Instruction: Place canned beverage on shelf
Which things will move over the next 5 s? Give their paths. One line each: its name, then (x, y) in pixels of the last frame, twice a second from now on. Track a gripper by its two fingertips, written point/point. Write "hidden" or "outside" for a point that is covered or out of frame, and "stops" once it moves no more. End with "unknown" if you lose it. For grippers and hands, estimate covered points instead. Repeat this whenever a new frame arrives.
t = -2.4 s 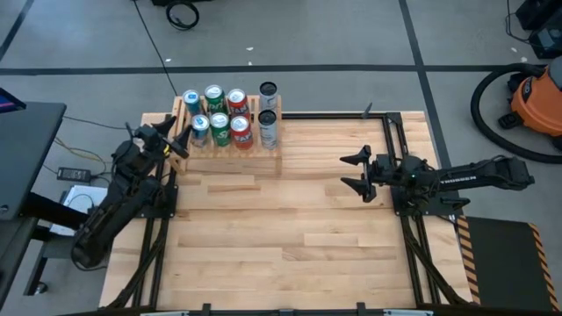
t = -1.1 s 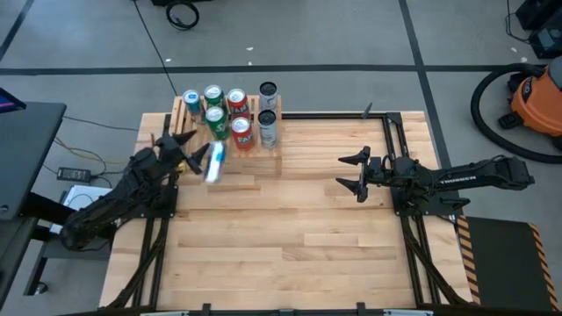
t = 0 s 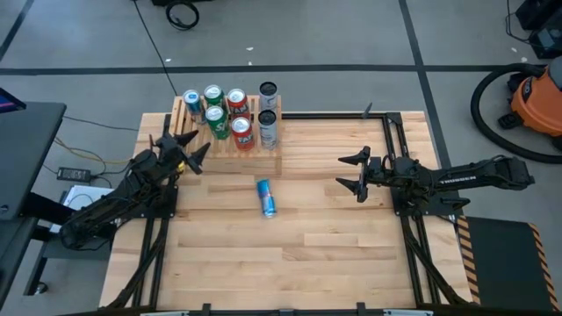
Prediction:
slim blue and silver can: (266, 198) (287, 194) (308, 189) (328, 184) (348, 180) (357, 186) (358, 190) (360, 189) (356, 188) (334, 187) (303, 189)
robot's left gripper: (199, 132)/(211, 144) (200, 133)/(211, 145) (200, 134)/(211, 145) (200, 134)/(211, 145) (200, 133)/(211, 145) (200, 133)/(211, 145) (200, 133)/(211, 145) (200, 133)/(211, 145) (200, 133)/(211, 145) (213, 150)/(216, 167) (216, 163)/(214, 181)
robot's right gripper: (336, 178)/(338, 159) (337, 175)/(338, 158) (346, 162)/(346, 145) (343, 147)/(352, 142) (342, 172)/(353, 168) (344, 182)/(356, 178) (347, 188)/(361, 182) (347, 190)/(360, 184) (348, 188)/(357, 184) (327, 184)/(333, 180) (303, 191)/(309, 184)

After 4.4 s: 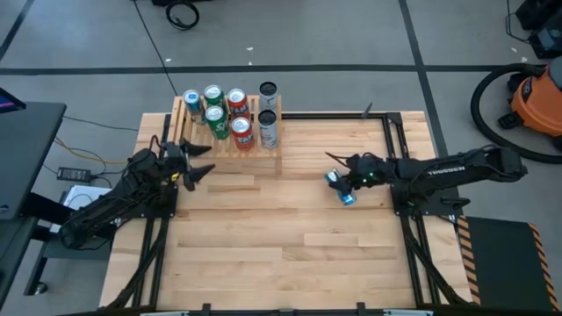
slim blue and silver can: (341, 187) (309, 188) (277, 190) (252, 189) (237, 184) (234, 183) (234, 175) (234, 176) (233, 176) (232, 177) (227, 175)
robot's left gripper: (212, 148)/(215, 164) (215, 157)/(215, 174) (216, 172)/(209, 192) (217, 171)/(211, 189) (218, 175)/(210, 193) (221, 177)/(212, 197) (230, 170)/(225, 190) (241, 175)/(235, 197) (246, 176)/(240, 197) (245, 179)/(241, 193) (238, 176)/(235, 191)
robot's right gripper: (330, 184)/(337, 180) (311, 190)/(316, 184) (274, 193)/(280, 183) (239, 198)/(244, 185) (225, 190)/(230, 175) (225, 186)/(230, 171) (225, 179)/(229, 165) (224, 180)/(229, 166) (224, 180)/(229, 166) (224, 183)/(229, 166) (224, 186)/(229, 167)

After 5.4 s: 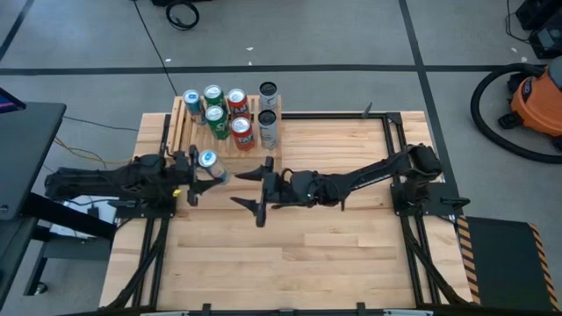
slim blue and silver can: (214, 167) (203, 155) (195, 145) (193, 139) (191, 133) stops
robot's left gripper: (223, 165)/(224, 179) (208, 151)/(213, 164) (196, 140)/(204, 149) (189, 133)/(200, 141) (190, 130)/(200, 138) (195, 129)/(204, 137) (193, 128)/(203, 135) (191, 127)/(205, 137) (184, 120)/(199, 130) (176, 115)/(188, 126) (175, 111)/(190, 124)
robot's right gripper: (230, 197)/(235, 176) (245, 199)/(252, 176) (246, 199)/(253, 178) (246, 201)/(253, 179) (246, 201)/(253, 180) (247, 203)/(253, 181) (247, 204)/(253, 183) (247, 204)/(253, 182) (246, 198)/(253, 177) stops

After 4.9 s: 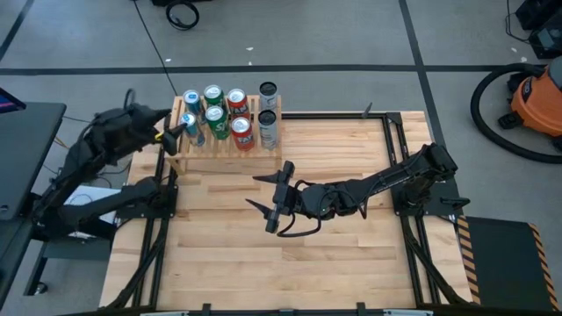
robot's left gripper: (172, 110)/(188, 123) (183, 111)/(198, 124) (180, 111)/(195, 124) (181, 113)/(195, 128) (183, 114)/(193, 126) (188, 121)/(194, 135) (185, 119)/(191, 133) (187, 116)/(192, 131) (187, 116)/(192, 131) (183, 114)/(191, 131) (179, 111)/(188, 130)

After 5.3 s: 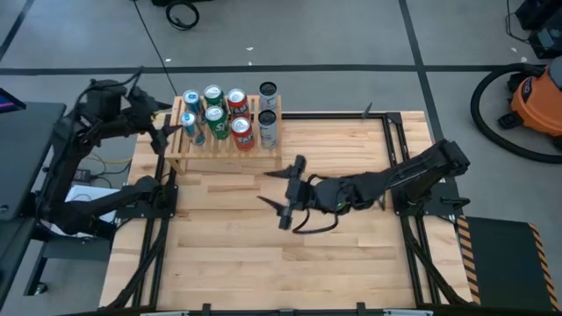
robot's left gripper: (173, 107)/(182, 125) (157, 106)/(168, 123) (167, 109)/(177, 124) (174, 122)/(184, 136) (185, 126)/(194, 140) (191, 129)/(199, 142) (196, 136)/(203, 150) (205, 152)/(207, 169) (214, 172)/(211, 190) (216, 177)/(212, 196) (215, 173)/(215, 192)
robot's right gripper: (255, 196)/(262, 174) (292, 179)/(297, 157) (318, 187)/(319, 166) (321, 194)/(322, 174) (319, 198)/(319, 179) (315, 195)/(318, 177) (315, 194)/(318, 176) (315, 194)/(318, 176) (314, 194)/(316, 176) (313, 187)/(317, 170) (313, 175)/(318, 158)

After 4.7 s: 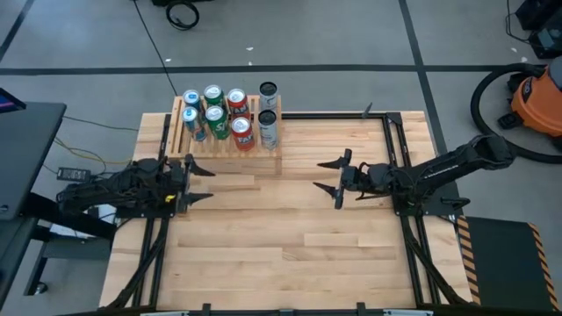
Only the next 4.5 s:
robot's right gripper: (313, 183)/(317, 165) (313, 173)/(318, 156) (313, 171)/(319, 155) (315, 168)/(321, 151) (332, 155)/(338, 138) (359, 143)/(363, 126) (380, 144)/(382, 128) (361, 162)/(365, 146) stops

